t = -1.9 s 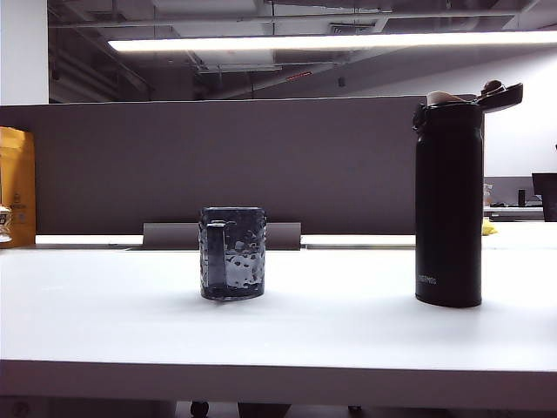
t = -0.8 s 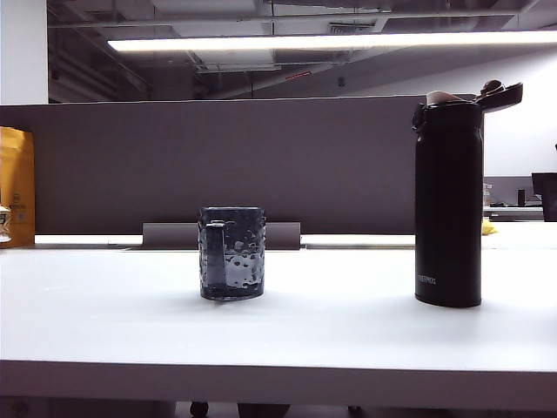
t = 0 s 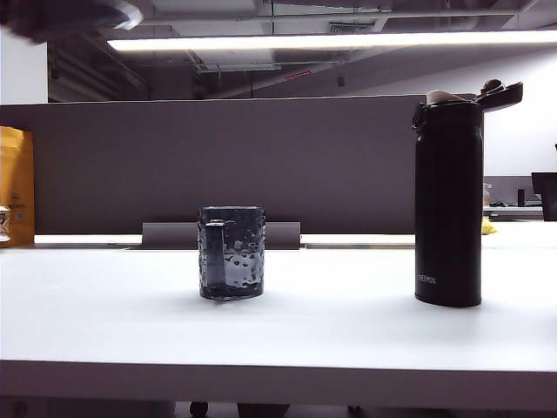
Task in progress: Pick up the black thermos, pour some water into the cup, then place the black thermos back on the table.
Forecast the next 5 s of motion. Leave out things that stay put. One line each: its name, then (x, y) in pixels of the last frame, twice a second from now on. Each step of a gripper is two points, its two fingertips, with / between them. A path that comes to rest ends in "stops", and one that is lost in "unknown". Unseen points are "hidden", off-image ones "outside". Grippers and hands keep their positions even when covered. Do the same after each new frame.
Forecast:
black thermos: (449, 200) (449, 200) (449, 200) (449, 200) (449, 200) (448, 200) (449, 199) (379, 110) (330, 166) (311, 163) (302, 148)
robot's left gripper: (132, 14)/outside (185, 34)/outside (194, 70)/(243, 28) (192, 85)/(240, 44) (191, 89)/(239, 51) (189, 99)/(237, 61) (188, 101)/(237, 63) (168, 83)/(218, 58) (159, 144)/(209, 133) (153, 175)/(205, 175) (156, 167)/(211, 166)
robot's right gripper: outside (481, 76)/(555, 91) (450, 162)/(521, 167) (428, 192)/(495, 196) (422, 196)/(488, 199) (408, 205)/(471, 207) (412, 196)/(455, 198) (341, 111)/(375, 102) (306, 184)/(320, 155) (294, 190)/(293, 152) (282, 175)/(279, 134)

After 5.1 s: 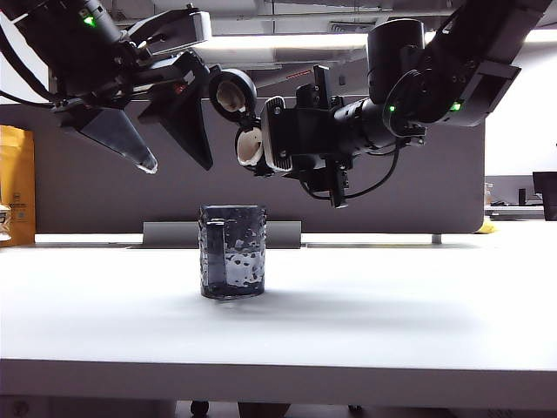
black thermos: (300, 145) (301, 144) (301, 141) (300, 141) (295, 139) (297, 137) (311, 129) (393, 141) (466, 161) (464, 199) (465, 201)
robot's left gripper: (155, 167)/(211, 166) (154, 168)/(209, 168) (150, 169)/(206, 170) (149, 170)/(205, 172) (146, 174)/(202, 176) (143, 177)/(198, 179) (119, 67)/(177, 61) (122, 6)/outside (188, 67)/(238, 26) (191, 60)/(241, 19) (191, 60)/(241, 19)
robot's right gripper: (283, 173)/(279, 132) (286, 174)/(277, 134) (284, 171)/(272, 132) (278, 170)/(266, 132) (276, 170)/(263, 131) (273, 171)/(266, 131) (279, 157)/(303, 135) (376, 69)/(420, 70) (424, 145)/(472, 146) (424, 192)/(471, 191) (425, 184)/(493, 183)

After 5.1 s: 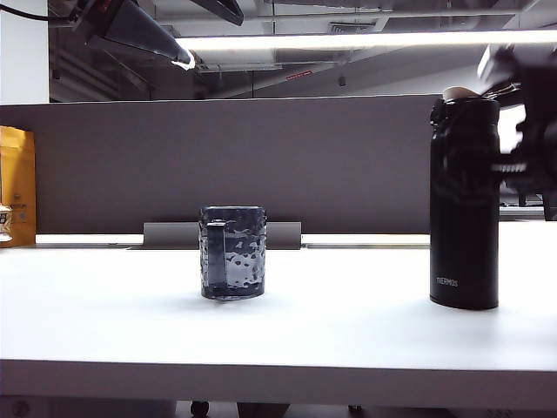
robot's left gripper: (190, 59)/(240, 18) outside outside (34, 41)/(37, 37) (40, 145)/(43, 142) (33, 197)/(36, 194) (31, 203)/(34, 200) (4, 174)/(7, 171) outside outside outside
robot's right gripper: (435, 184)/(505, 182) (494, 92)/(495, 92) outside outside outside outside outside outside outside outside outside

